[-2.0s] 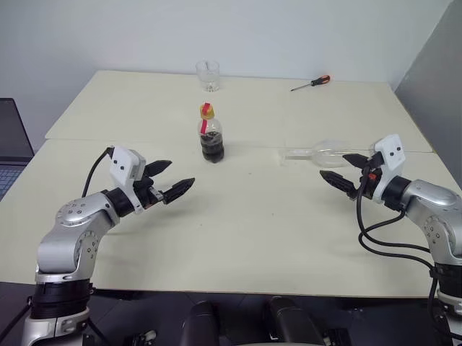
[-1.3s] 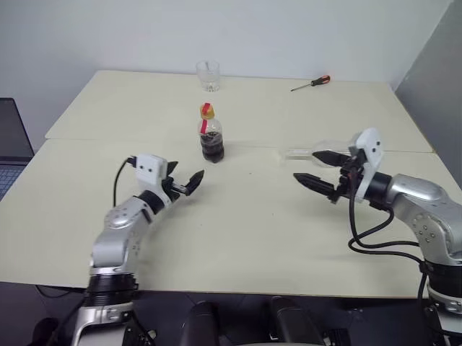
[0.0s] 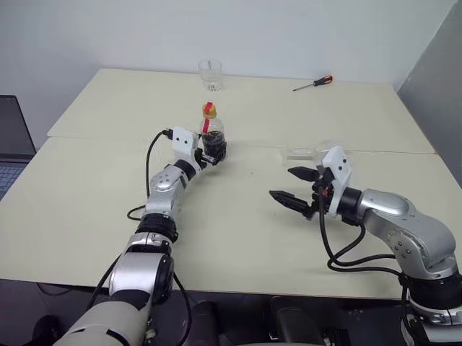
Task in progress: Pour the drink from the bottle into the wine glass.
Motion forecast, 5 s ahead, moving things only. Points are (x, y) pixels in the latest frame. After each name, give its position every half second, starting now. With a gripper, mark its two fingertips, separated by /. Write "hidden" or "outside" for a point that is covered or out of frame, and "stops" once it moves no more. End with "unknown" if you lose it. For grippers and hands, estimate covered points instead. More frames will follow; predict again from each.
plastic bottle with dark drink: (212, 136) (214, 134) (215, 133) (217, 133) (224, 134) (242, 148) (256, 170) (263, 171) (270, 172) (279, 190) (278, 191)
yellow bottle cap: (207, 111) (213, 111) (212, 110) (214, 109) (223, 111) (243, 124) (259, 145) (266, 146) (274, 147) (282, 165) (284, 167)
left gripper: (201, 135)/(226, 145) (204, 134)/(231, 143) (204, 132)/(231, 141) (207, 132)/(235, 140) (215, 136)/(235, 142) (237, 149)/(252, 158) (258, 168)/(267, 178) (266, 169)/(274, 180) (273, 170)/(280, 182) (282, 187)/(289, 201) (282, 189)/(289, 202)
right gripper: (269, 191)/(287, 169) (272, 190)/(292, 169) (278, 193)/(298, 172) (284, 197)/(305, 176) (295, 200)/(316, 180) (274, 172)/(298, 151) (268, 158)/(293, 140) (278, 150)/(300, 134) (287, 142)/(306, 128) (281, 157)/(297, 141) (276, 170)/(292, 154)

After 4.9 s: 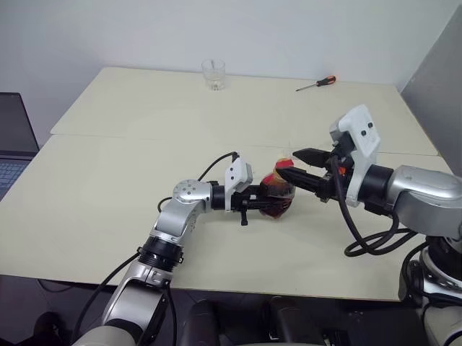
yellow bottle cap: (284, 167) (284, 167) (280, 166) (282, 159) (284, 164) (287, 167) (290, 164) (289, 164) (289, 163) stops
right gripper: (276, 169)/(292, 153) (276, 172)/(292, 157) (273, 169)/(287, 159) (280, 164)/(284, 149) (284, 162)/(283, 139) (282, 155)/(297, 122) (269, 159)/(297, 138) (276, 167)/(310, 149) (279, 166)/(301, 155) (274, 170)/(300, 159) (276, 167)/(302, 157)

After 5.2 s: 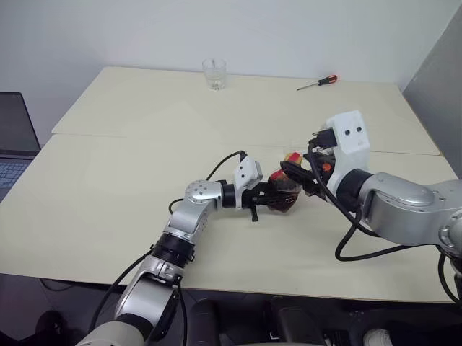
plastic bottle with dark drink: (285, 185) (285, 183) (284, 183) (281, 184) (283, 180) (286, 178) (286, 177) (285, 175) (282, 171) stops
yellow bottle cap: (293, 161) (293, 159) (289, 160) (286, 161) (288, 158) (292, 156) (294, 154) (292, 152) (289, 149) stops
left gripper: (287, 184)/(295, 196) (287, 182)/(295, 194) (286, 181)/(294, 194) (283, 182)/(291, 194) (285, 178)/(293, 190) (286, 175)/(295, 188) (287, 173)/(296, 186) (285, 172)/(294, 185) (282, 168)/(290, 181) stops
right gripper: (280, 163)/(302, 155) (280, 161)/(300, 153) (280, 170)/(288, 152) (280, 176)/(285, 152) (285, 165)/(308, 139) (270, 155)/(300, 143) (275, 146)/(306, 144) (273, 148)/(304, 143) (272, 157)/(302, 144) (264, 155)/(295, 145) (268, 147)/(300, 142)

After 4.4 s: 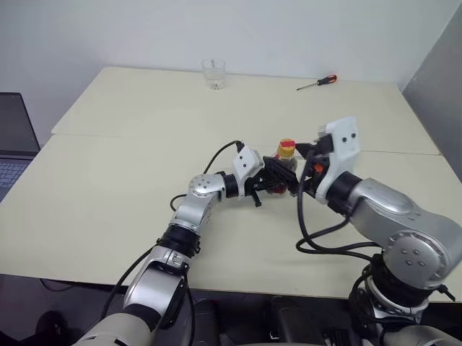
right gripper: (263, 156)/(295, 146) (267, 149)/(299, 142) (271, 141)/(304, 139) (274, 147)/(305, 140) (273, 154)/(303, 143) (269, 153)/(299, 141) (274, 155)/(304, 143) (279, 157)/(309, 144) (280, 155)/(309, 145) (274, 147)/(303, 143) (271, 144)/(300, 141)

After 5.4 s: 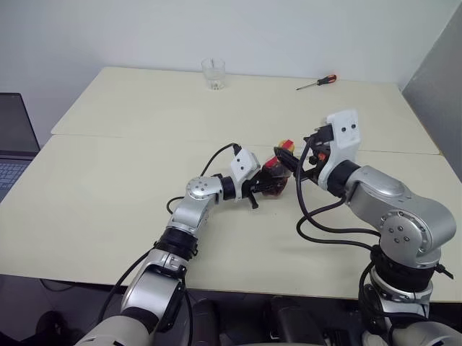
plastic bottle with dark drink: (276, 172) (274, 170) (260, 164) (201, 142) (177, 141) (172, 141) stops
yellow bottle cap: (286, 149) (301, 165) (342, 214) (406, 262) hidden hidden hidden (440, 223) stops
left gripper: (276, 169)/(284, 181) (272, 168)/(280, 181) (256, 163)/(266, 175) (193, 147)/(211, 154) (167, 147)/(189, 153) (159, 153)/(187, 160) (151, 160)/(183, 165) (188, 179)/(213, 192) (216, 178)/(236, 198) (221, 173)/(241, 194) (220, 171)/(241, 192)
right gripper: (274, 148)/(303, 138) (289, 141)/(302, 139) (307, 137)/(319, 136) (317, 145)/(331, 141) (275, 168)/(300, 151) (279, 164)/(304, 147) (281, 166)/(305, 158) (295, 166)/(321, 172) (300, 151)/(320, 163) (300, 143)/(313, 156) (301, 138)/(308, 153)

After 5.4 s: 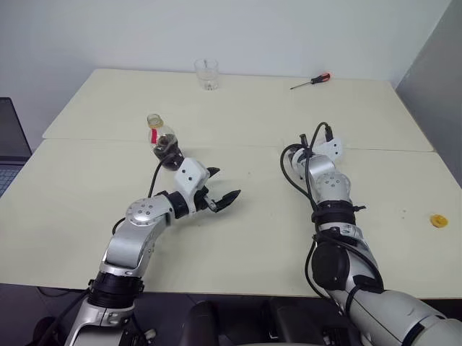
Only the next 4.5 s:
clear wine glass: (316, 152) (275, 129) (256, 125) (260, 132) (261, 142) (252, 146) (242, 149) (246, 147) stops
left gripper: (220, 169)/(241, 190) (203, 171)/(225, 189) (191, 175)/(214, 192) (194, 173)/(217, 190) (195, 172)/(218, 189) (194, 172)/(217, 189) (193, 172)/(216, 189) (192, 172)/(215, 189) (164, 180)/(191, 191) (145, 171)/(174, 178)
right gripper: (302, 135)/(304, 150) (265, 141)/(271, 145) (248, 150)/(257, 149) (252, 155)/(261, 153) (251, 161)/(263, 159) (244, 165)/(255, 162) (238, 167)/(248, 164) (232, 178)/(254, 171) (266, 193)/(287, 177) (278, 171)/(294, 144)

